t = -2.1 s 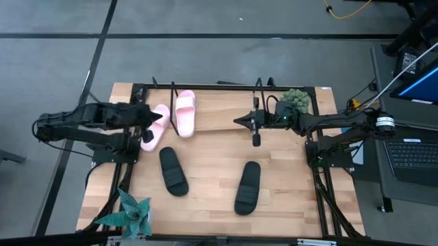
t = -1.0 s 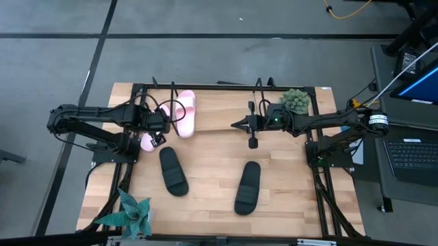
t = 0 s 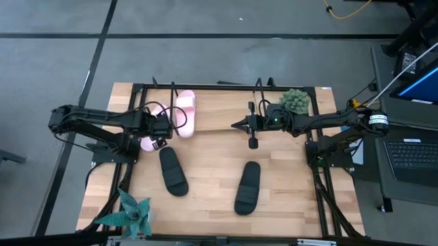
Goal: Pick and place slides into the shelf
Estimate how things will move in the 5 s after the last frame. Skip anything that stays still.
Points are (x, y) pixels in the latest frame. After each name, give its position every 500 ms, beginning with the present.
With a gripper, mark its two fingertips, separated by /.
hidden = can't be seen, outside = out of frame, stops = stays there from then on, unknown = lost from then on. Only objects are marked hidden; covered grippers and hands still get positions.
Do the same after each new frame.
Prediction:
robot's left gripper: (155, 125)/(158, 130) (155, 126)/(158, 131) (155, 127)/(157, 132) (155, 127)/(157, 132) (155, 127)/(155, 127) (155, 127)/(155, 127) (155, 127)/(155, 127) (157, 129)/(157, 129) (160, 123)/(160, 123) (159, 118)/(159, 118) (155, 120)/(155, 120)

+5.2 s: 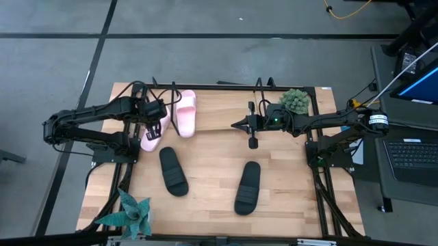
pink slide sandal: (156, 127) (156, 127) (156, 127) (156, 127) (156, 127) (156, 127) (156, 127) (156, 127) (155, 125) (152, 115) (154, 103)
robot's left gripper: (155, 119)/(155, 120) (154, 117)/(155, 123) (154, 120)/(155, 126) (152, 119)/(153, 125) (153, 118)/(153, 123) (154, 117)/(154, 123) (151, 117)/(152, 123) (151, 118)/(151, 121) (151, 116)/(151, 117) (147, 107)/(147, 107) (142, 88)/(142, 88)

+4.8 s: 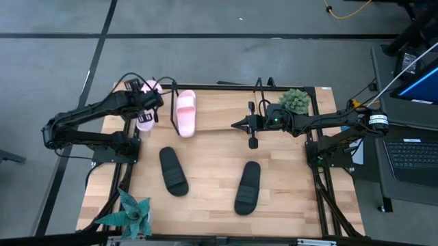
pink slide sandal: (149, 105) (161, 101) (172, 96) (184, 93) (197, 92) (205, 94) (210, 99) (211, 104) (210, 108) (208, 110) (207, 112)
robot's left gripper: (142, 95)/(142, 95) (144, 83)/(144, 83) (158, 87)/(158, 87) (174, 83)/(174, 83) (188, 81)/(188, 81) (195, 85)/(195, 85) (200, 91)/(200, 91) (201, 96)/(201, 96) (199, 100)/(199, 100) (197, 102)/(197, 103) (198, 104)/(198, 104)

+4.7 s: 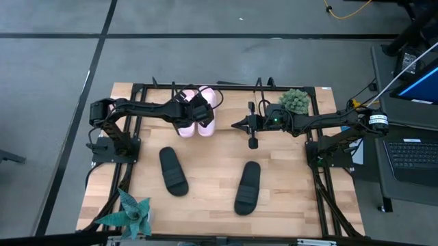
robot's left gripper: (198, 103)/(198, 103) (198, 105)/(198, 105) (198, 105)/(199, 105) (197, 104)/(199, 106) (197, 104)/(199, 106) (199, 101)/(201, 104) (204, 92)/(204, 92) (213, 100)/(213, 100) (217, 115)/(217, 115) (213, 128)/(213, 128) (206, 150)/(206, 150)
robot's right gripper: (231, 126)/(231, 126) (231, 126)/(231, 126) (231, 127)/(231, 127) (231, 128)/(231, 127) (231, 128)/(231, 127) (231, 128)/(231, 127) (231, 128)/(231, 128) (232, 129)/(232, 129) (232, 129)/(232, 129) (233, 131)/(233, 131) (247, 139)/(247, 139)

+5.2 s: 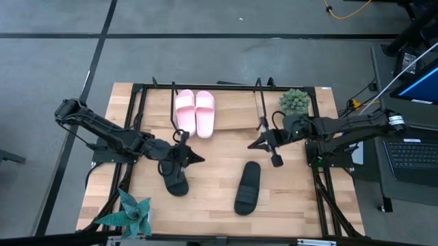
robot's left gripper: (205, 160)/(205, 160) (201, 162)/(200, 166) (184, 168)/(184, 173) (177, 169)/(178, 174) (170, 170)/(171, 174) (170, 167)/(171, 172) (168, 169)/(169, 173) (169, 172)/(171, 177) (170, 175)/(170, 175) (175, 178)/(175, 178) (178, 175)/(178, 175)
robot's right gripper: (248, 148)/(248, 148) (249, 156)/(249, 155) (250, 156)/(249, 156) (249, 156)/(249, 156) (245, 159)/(245, 159) (244, 159)/(244, 158) (244, 159)/(244, 158) (244, 159)/(244, 158) (245, 163)/(245, 163) stops

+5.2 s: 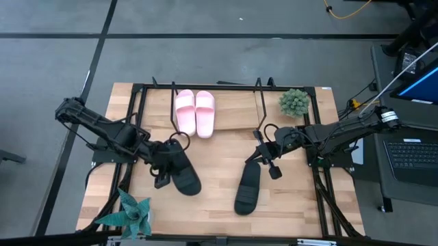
black slide sandal: (182, 168) (189, 154) (197, 139) (205, 127) (213, 117) (216, 111) (219, 108) (223, 106) (227, 104) (228, 107) (227, 111)
robot's left gripper: (179, 173)/(179, 173) (184, 163)/(184, 163) (191, 147)/(191, 147) (202, 134)/(202, 134) (209, 122)/(209, 122) (212, 116)/(212, 116) (217, 111)/(217, 111) (225, 107)/(225, 107) (224, 107)/(224, 107) (223, 112)/(223, 112) (223, 113)/(223, 113)
robot's right gripper: (246, 164)/(245, 163) (246, 165)/(246, 164) (246, 164)/(246, 164) (244, 161)/(244, 161) (242, 152)/(242, 151) (242, 148)/(242, 147) stops

